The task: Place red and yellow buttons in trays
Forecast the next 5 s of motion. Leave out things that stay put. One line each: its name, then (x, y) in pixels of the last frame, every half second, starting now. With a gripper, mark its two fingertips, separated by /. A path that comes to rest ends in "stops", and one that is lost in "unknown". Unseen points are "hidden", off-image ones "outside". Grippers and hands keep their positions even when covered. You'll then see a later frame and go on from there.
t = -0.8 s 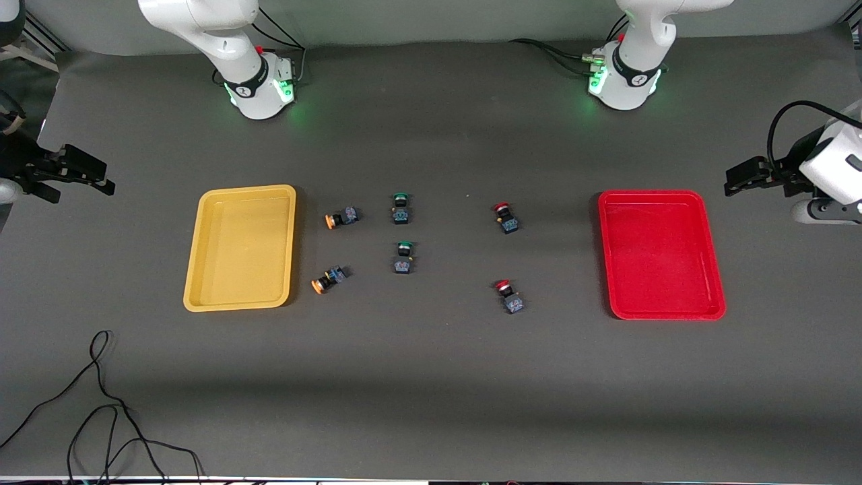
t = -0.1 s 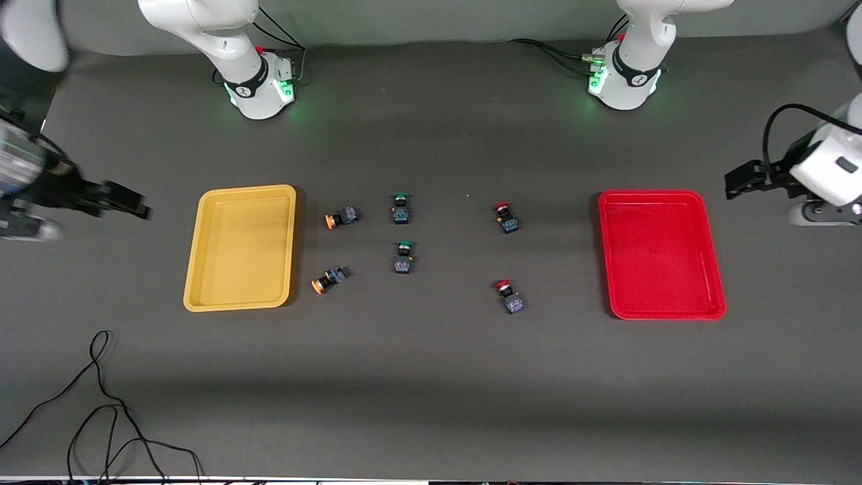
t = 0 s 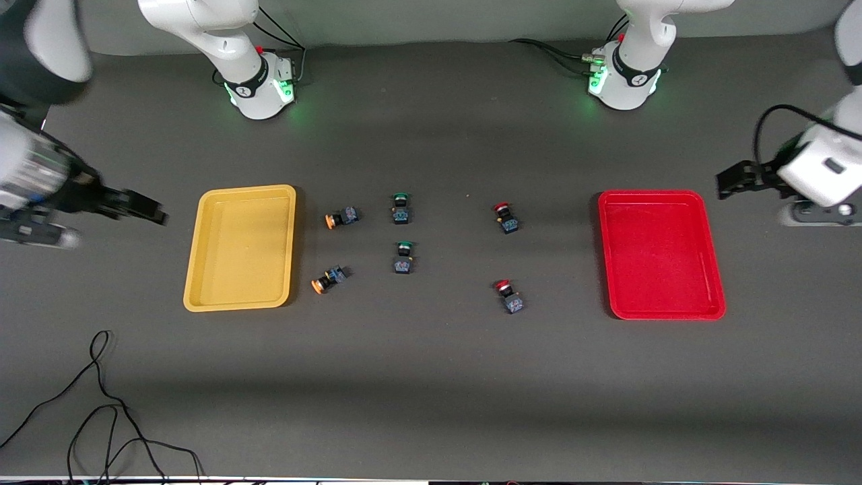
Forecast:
yellow push button: (342, 217) (342, 217) (342, 217) (342, 217) (341, 220) (338, 223) (271, 226) (242, 221) (245, 220) (246, 220) hidden
red push button: (506, 218) (506, 218) hidden hidden hidden (549, 209) (647, 225) (645, 226) (639, 225) hidden hidden
robot's left gripper: (720, 195)/(776, 193) (588, 220)/(636, 218) (498, 232)/(535, 229) (492, 228)/(523, 223) (498, 226)/(512, 224) (542, 221)/(559, 216) (664, 242)/(682, 240) (637, 230)/(653, 229) (641, 227)/(681, 224) (583, 246)/(631, 244) (505, 295)/(543, 284)
robot's right gripper: (125, 216)/(166, 221) (268, 221)/(295, 244) (321, 223)/(339, 251) (331, 209)/(347, 237) (341, 204)/(355, 229) (344, 212)/(351, 224) (283, 215)/(291, 229) (240, 212)/(248, 225) (247, 212)/(256, 224) (228, 213)/(248, 240) (234, 239)/(258, 269)

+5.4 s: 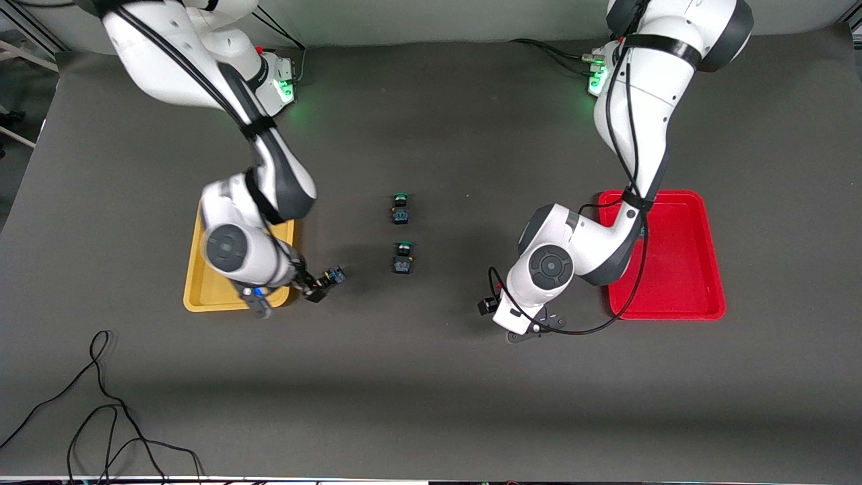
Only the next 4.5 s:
yellow push button: (329, 279) (329, 280) (324, 280) (291, 274) (259, 268) (242, 265) stops
red push button: hidden (506, 296) (507, 293) (576, 282) (645, 271) (676, 266) (667, 266) stops
robot's left gripper: (489, 310)/(522, 299) (496, 306)/(516, 300) (502, 301)/(517, 296) (554, 270)/(571, 266) (672, 258)/(689, 256) (658, 276)/(672, 275) (660, 272)/(696, 270) (672, 233)/(721, 231) (695, 201)/(751, 198) (702, 195)/(760, 192)
robot's right gripper: (298, 261)/(320, 289) (319, 264)/(337, 287) (321, 274)/(328, 283) (227, 260)/(235, 270) (231, 259)/(238, 267) (227, 258)/(244, 278) (168, 236)/(194, 260) (90, 198)/(134, 206) (82, 189)/(130, 191) (73, 184)/(121, 187)

